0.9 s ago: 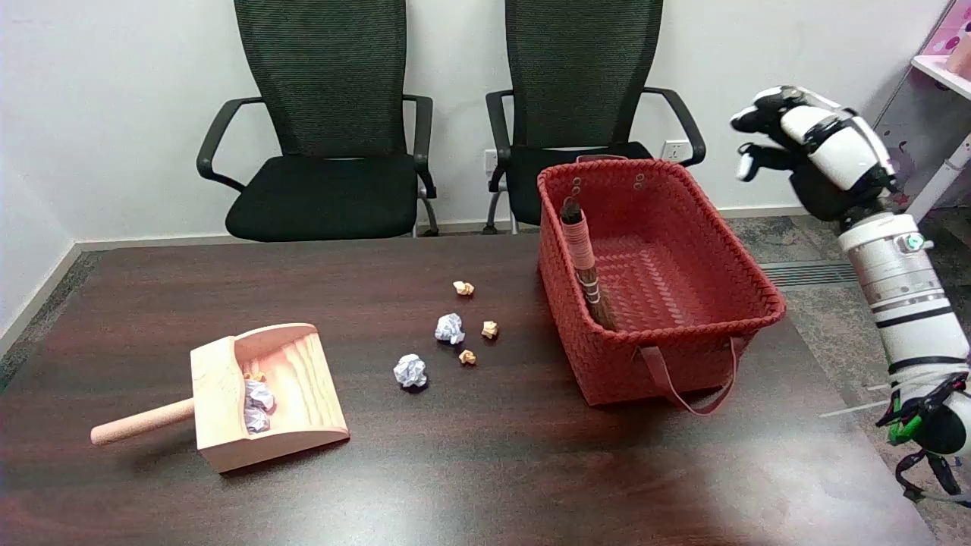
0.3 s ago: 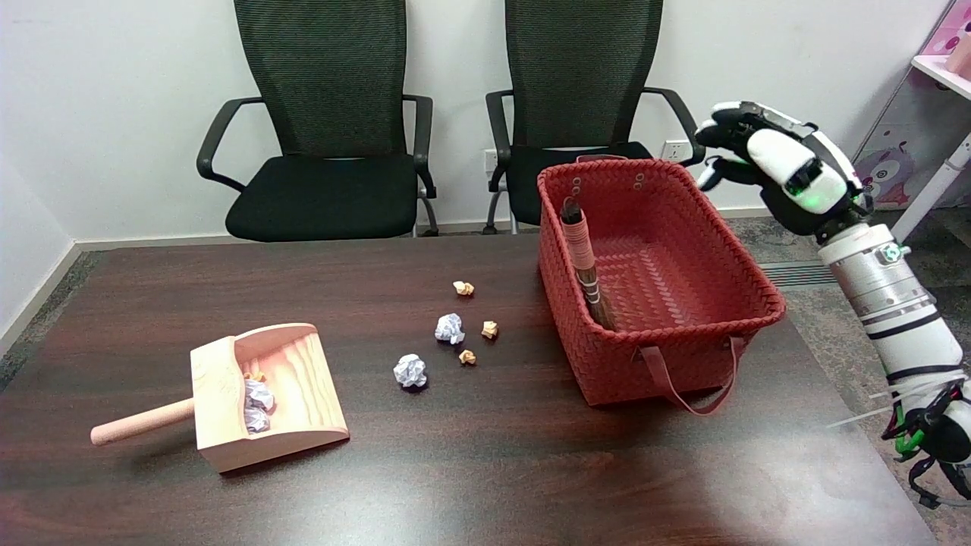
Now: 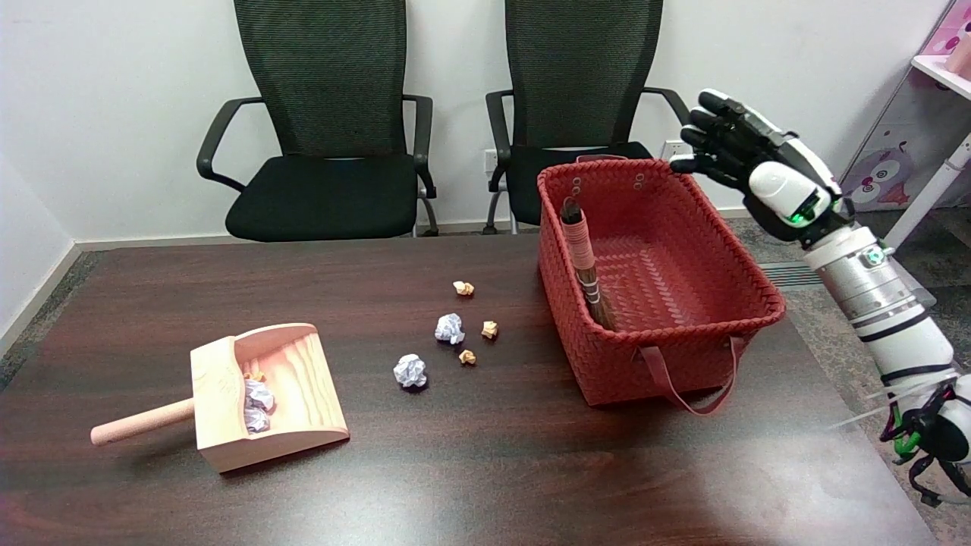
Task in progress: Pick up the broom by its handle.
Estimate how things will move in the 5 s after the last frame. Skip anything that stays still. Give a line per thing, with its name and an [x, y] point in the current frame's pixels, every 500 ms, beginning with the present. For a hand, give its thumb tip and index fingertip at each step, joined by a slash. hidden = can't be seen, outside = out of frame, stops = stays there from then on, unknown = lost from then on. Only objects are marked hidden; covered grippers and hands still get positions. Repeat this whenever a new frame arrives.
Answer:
small brown broom with pink handle: [592, 288] [592, 288] [592, 288] [592, 288] [592, 288] [608, 287] [610, 287] [611, 287] [624, 261] [629, 195] [589, 149]
black and white robot hand: [674, 165]/[702, 97] [701, 228]/[660, 120] [621, 226]/[599, 132] [566, 243]/[546, 153] [540, 253]/[523, 171] [534, 252]/[519, 209] [533, 238]/[555, 221] [536, 228]/[562, 218] [538, 194]/[564, 187] [549, 105]/[579, 101] [520, 47]/[549, 45]

